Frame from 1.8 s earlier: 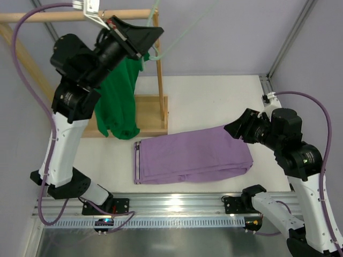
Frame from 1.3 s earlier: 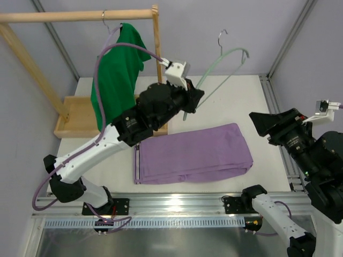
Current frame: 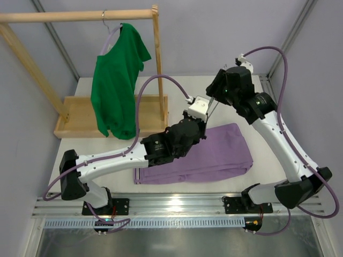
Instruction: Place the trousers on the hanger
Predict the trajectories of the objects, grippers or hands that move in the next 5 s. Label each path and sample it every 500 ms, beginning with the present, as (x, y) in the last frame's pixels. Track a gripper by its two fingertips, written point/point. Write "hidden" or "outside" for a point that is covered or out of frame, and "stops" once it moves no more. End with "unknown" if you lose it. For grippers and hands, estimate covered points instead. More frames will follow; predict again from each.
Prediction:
pale green hanger: (215, 101) (215, 104) (212, 112) (210, 115) (210, 121) (214, 139) (211, 151) (210, 153) (212, 155) stops
robot's left gripper: (206, 116)/(207, 117) (205, 120)/(207, 121) (202, 126)/(203, 127) (202, 129)/(203, 130) (200, 132)/(208, 135) (188, 136)/(201, 141) (149, 153)/(164, 151) (132, 165)/(147, 158) (131, 172)/(145, 164) (139, 169)/(147, 163) (143, 159)/(144, 159)
robot's right gripper: (208, 89)/(219, 94) (208, 95)/(217, 98) (205, 102)/(216, 106) (206, 110)/(213, 113) (208, 113)/(209, 114) (214, 132)/(215, 132) (210, 144)/(211, 144) (211, 149)/(212, 149) (213, 151)/(214, 151) stops

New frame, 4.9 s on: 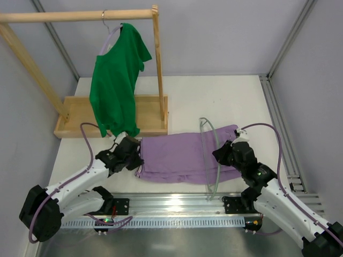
purple trousers: (195, 155) (208, 155) (219, 155) stops
green T-shirt on lilac hanger: (117, 81) (122, 87) (126, 87) (126, 87) (122, 87) (121, 82) stops
robot's left gripper: (142, 162)/(142, 162) (171, 151)/(171, 151) (207, 148)/(212, 149) (194, 142)/(205, 142) (204, 158)/(212, 158) (196, 148)/(208, 147) (205, 149)/(216, 149) (207, 153)/(218, 154) (203, 152)/(214, 153) stops
robot's right gripper: (214, 153)/(215, 153) (214, 152)/(215, 152) (217, 152)/(218, 153) (217, 152)/(217, 153) (217, 151)/(218, 151) (212, 152)/(215, 152) (213, 153)/(215, 153) (214, 155)/(215, 155) (213, 156)/(215, 157) (212, 158)/(213, 159) (211, 159)/(212, 159)

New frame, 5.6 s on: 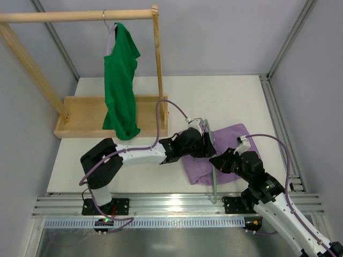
pale green hanger: (212, 160) (211, 160) (206, 160) (200, 157) (200, 157) (198, 157) (192, 154) (187, 152) (186, 151) (185, 151) (183, 150)
purple trousers: (220, 155) (219, 154) (217, 154) (211, 152) (211, 152) (211, 151) (211, 147) (210, 140) stops
robot's left gripper: (207, 152)/(216, 152) (213, 152)/(213, 152) (205, 151)/(206, 150) (200, 148)/(201, 148) (200, 148)/(201, 148) (197, 148)/(198, 147) (188, 144)/(189, 144) (186, 144)/(186, 144) (184, 144)/(184, 144) (184, 144)/(185, 144) (180, 142)/(181, 141)
robot's right gripper: (210, 160)/(211, 160) (209, 160)/(215, 161) (211, 149)/(223, 153) (202, 144)/(213, 147) (197, 151)/(205, 152) (208, 151)/(208, 151) (221, 148)/(221, 148) (234, 136)/(234, 136) (233, 138)/(237, 140) (227, 121)/(237, 124) (215, 122)/(221, 125)

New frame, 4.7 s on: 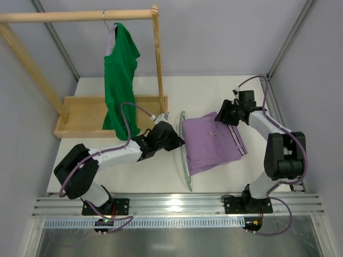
pale green hanger: (184, 151) (183, 149) (186, 149) (188, 147) (190, 145) (190, 145) (193, 145) (194, 145) (196, 144) stops
purple trousers: (212, 143) (212, 143) (217, 148) (219, 147) (221, 143) (222, 142) (225, 142) (227, 142) (225, 140) stops
robot's left gripper: (182, 143)/(183, 143) (180, 141)/(181, 141) (186, 141)/(187, 141) (188, 139)/(189, 139) (191, 137)/(192, 137) (190, 137)/(191, 137) (190, 137)/(191, 137) (190, 137)/(191, 136) (194, 136)/(194, 135) stops
robot's right gripper: (216, 120)/(224, 122) (218, 123)/(225, 127) (231, 126)/(242, 132) (238, 139)/(248, 146) (242, 131)/(242, 131) (237, 129)/(242, 133) (233, 116)/(239, 120) (221, 126)/(225, 130) (217, 122)/(222, 125) (211, 125)/(212, 126) (228, 121)/(233, 125)

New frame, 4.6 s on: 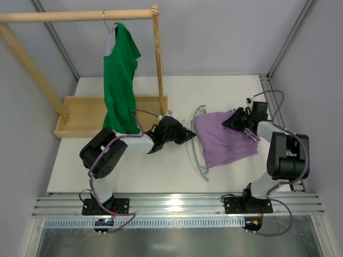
robot's right gripper: (223, 123)/(224, 124) (231, 119)/(238, 123) (235, 125)/(245, 130) (248, 142)/(248, 142) (253, 142)/(254, 144) (241, 117)/(247, 121) (237, 120)/(244, 123) (236, 118)/(241, 120) (238, 120)/(238, 120) (252, 126)/(252, 126) (253, 128)/(256, 131)

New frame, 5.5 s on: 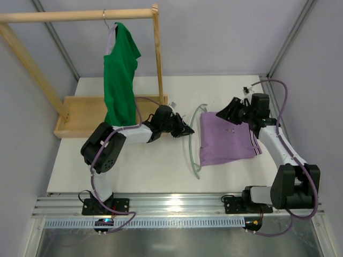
pale green hanger: (195, 141) (194, 141) (194, 141) (194, 142) (195, 145) (194, 147) (192, 148) (190, 148) stops
purple trousers: (228, 138) (229, 139) (229, 139) (227, 140) (226, 142) stops
robot's left gripper: (192, 133)/(192, 132) (191, 133)/(191, 133) (190, 134)/(191, 133) (187, 138)/(193, 133) (186, 142)/(194, 137) (185, 144)/(196, 139) (188, 144)/(198, 140) (187, 151)/(195, 148) (186, 149)/(186, 149) stops
robot's right gripper: (217, 114)/(222, 116) (212, 127)/(213, 130) (217, 123)/(219, 126) (202, 121)/(205, 123) (202, 120)/(205, 122) (202, 120)/(204, 122) (201, 120)/(203, 122) (197, 121)/(200, 123) (198, 119)/(201, 121) (208, 121)/(211, 124) (238, 128)/(241, 131)

